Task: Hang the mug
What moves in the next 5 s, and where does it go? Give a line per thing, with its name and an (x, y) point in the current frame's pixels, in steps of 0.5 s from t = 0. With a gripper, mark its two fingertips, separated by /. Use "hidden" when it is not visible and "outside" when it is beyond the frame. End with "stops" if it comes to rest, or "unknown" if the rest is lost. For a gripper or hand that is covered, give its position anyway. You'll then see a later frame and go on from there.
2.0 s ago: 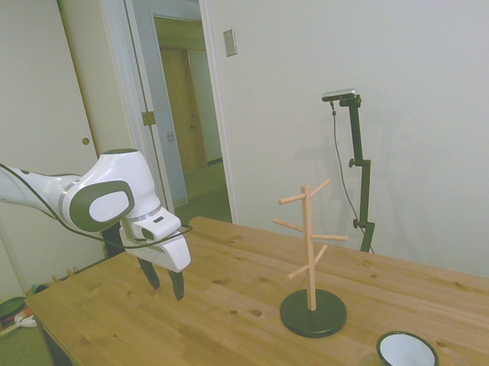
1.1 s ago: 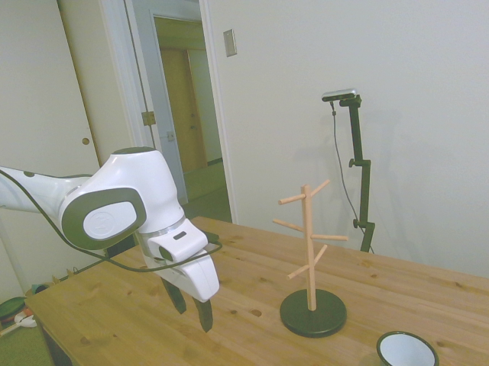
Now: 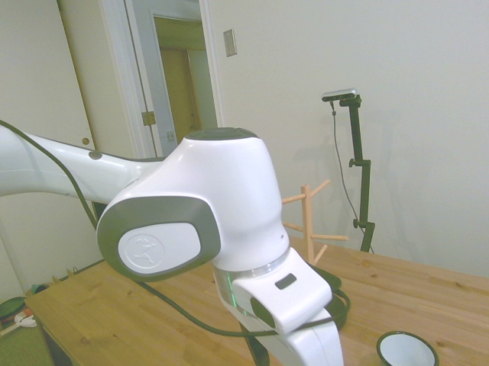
gripper: outside outside outside outside outside/(417, 357) outside/(430, 350) outside/(427, 364) outside outside/(427, 364) outside/(421, 364) outside

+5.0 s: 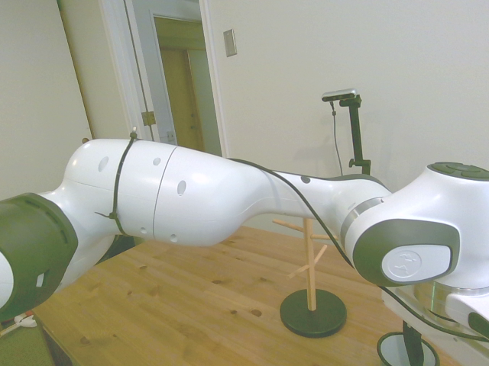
blue enamel mug: (406, 362) (409, 364) (414, 364) (414, 364) (409, 364) (393, 359) (379, 340) (376, 301) (370, 265) (355, 250) (341, 251)
gripper: outside outside outside outside outside outside (409, 355)/(408, 354) (411, 312)/(410, 311) (393, 257)/(392, 257) (376, 241)/(375, 241) (358, 241)/(357, 240)

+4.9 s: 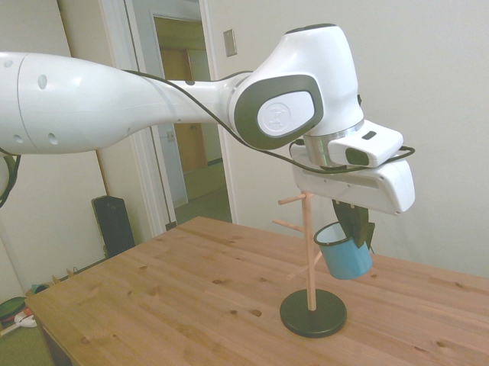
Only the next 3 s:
blue enamel mug: (343, 251) (333, 253) (323, 256) (323, 263) (325, 267) (326, 267) hidden
gripper: (362, 242)/(361, 242) (347, 243)/(346, 242) (336, 247)/(335, 247) (337, 249)/(330, 246) (348, 258)/(323, 247) (384, 293)/(337, 266) outside/(271, 333)

